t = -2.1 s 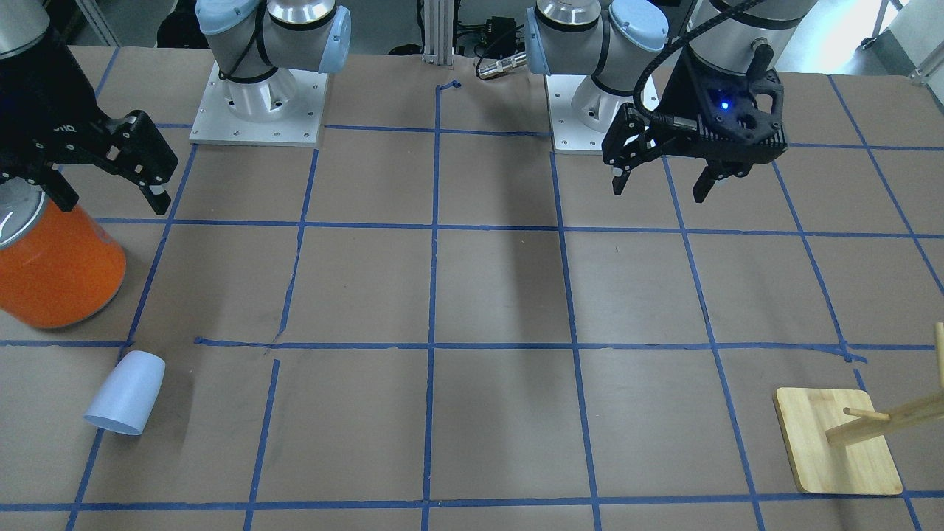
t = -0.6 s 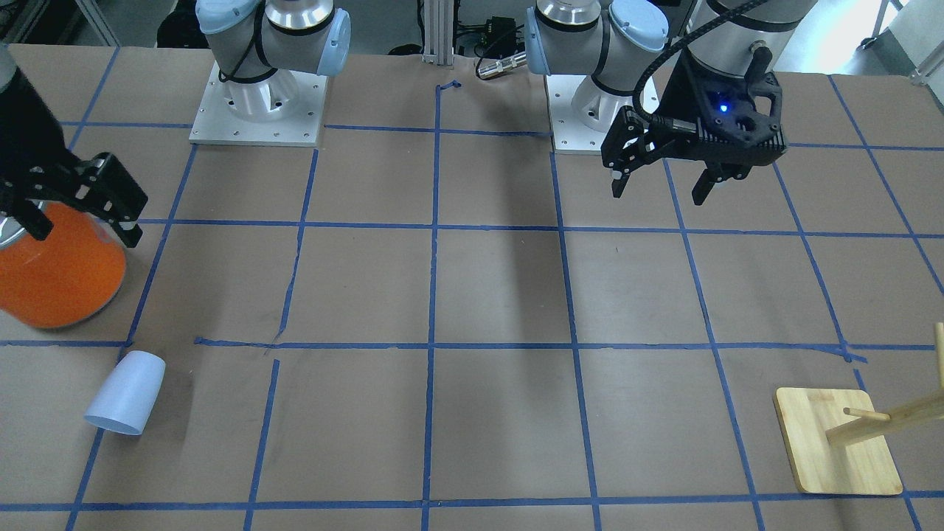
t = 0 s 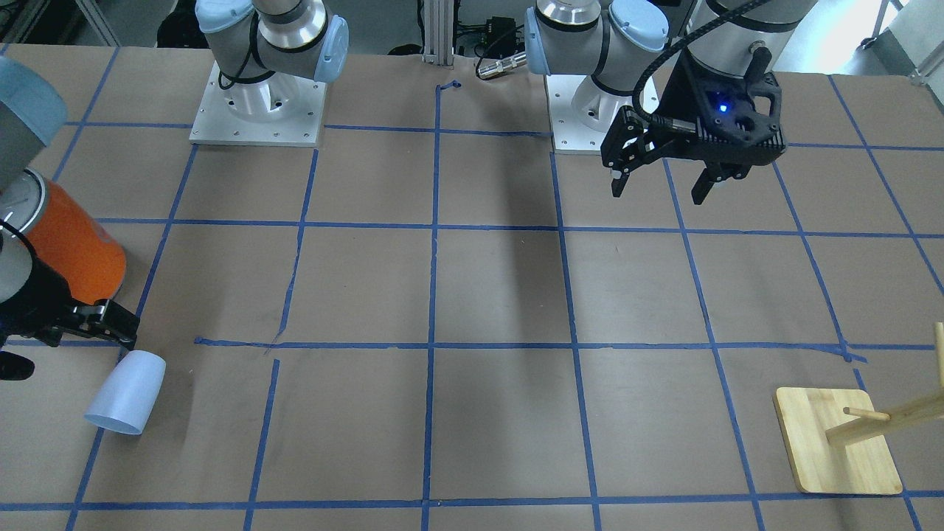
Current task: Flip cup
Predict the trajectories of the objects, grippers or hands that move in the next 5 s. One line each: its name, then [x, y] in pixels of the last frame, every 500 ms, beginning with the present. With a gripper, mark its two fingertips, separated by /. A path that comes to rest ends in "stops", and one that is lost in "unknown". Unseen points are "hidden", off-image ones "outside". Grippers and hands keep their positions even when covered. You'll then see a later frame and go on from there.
light blue cup: [127, 394] [127, 394] [133, 396] [139, 398] [220, 388] [336, 372] [453, 356] [471, 356] [477, 359] stops
robot's left gripper: [691, 201]/[618, 194] [691, 201]/[618, 194] [690, 201]/[617, 194] [690, 201]/[617, 194] [690, 201]/[617, 194] [690, 201]/[617, 195] [690, 201]/[617, 194] [690, 201]/[617, 195] [690, 201]/[617, 194] [681, 211]/[611, 203] [617, 280]/[560, 265]
robot's right gripper: [131, 341]/[62, 337] [142, 378]/[81, 374] [150, 394]/[95, 391] [188, 393]/[136, 399] [340, 375]/[291, 400] [433, 339]/[407, 379] [465, 333]/[469, 373] [460, 326]/[472, 368] [446, 299]/[455, 345] [350, 217]/[333, 265] [231, 162]/[170, 207]

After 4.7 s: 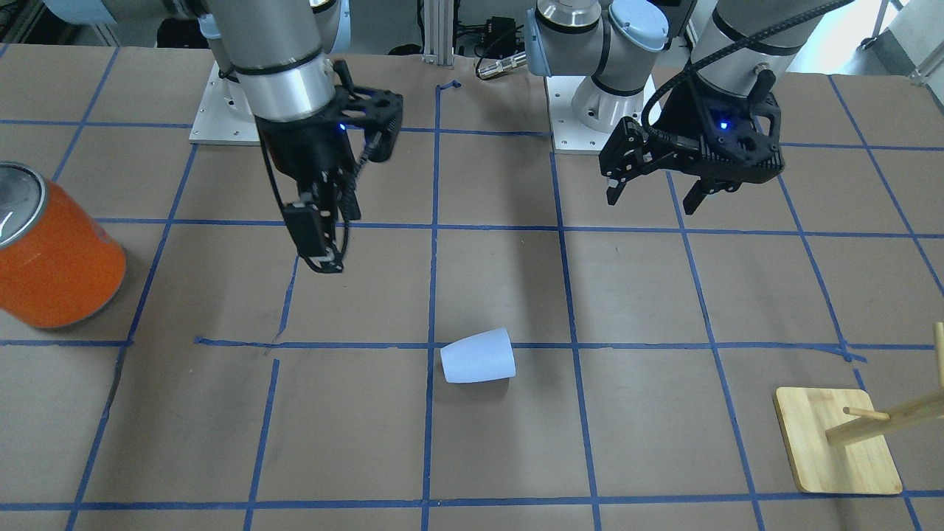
light blue cup: [479, 360] [479, 360] [479, 360] [479, 360] [479, 360] [479, 360] [480, 360] [483, 361] [531, 373] [624, 397] [689, 413]
robot's left gripper: [654, 233]/[590, 221] [589, 312]/[538, 297] [542, 346]/[502, 334] [522, 346]/[488, 338] [509, 344]/[479, 343] [490, 344]/[464, 346] [485, 363]/[468, 364] [475, 363]/[472, 363] [522, 384]/[519, 385] [623, 410]/[619, 410] [672, 420]/[668, 420]
robot's right gripper: [296, 178]/[261, 225] [197, 160]/[123, 202] [168, 154]/[76, 176] [204, 144]/[116, 149] [236, 144]/[155, 141] [237, 145]/[158, 138] [237, 146]/[158, 139] stops

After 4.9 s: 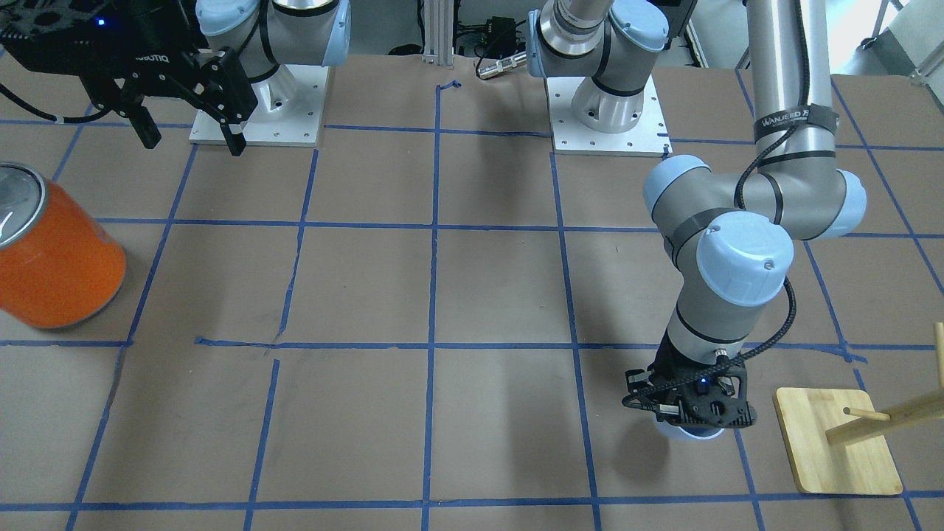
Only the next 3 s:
robot's left gripper: [663, 417]/[659, 417] [675, 426]/[671, 426] [686, 427]/[660, 426] [699, 392]/[632, 393] [653, 259]/[576, 263] [705, 188]/[629, 192] [713, 188]/[638, 192]

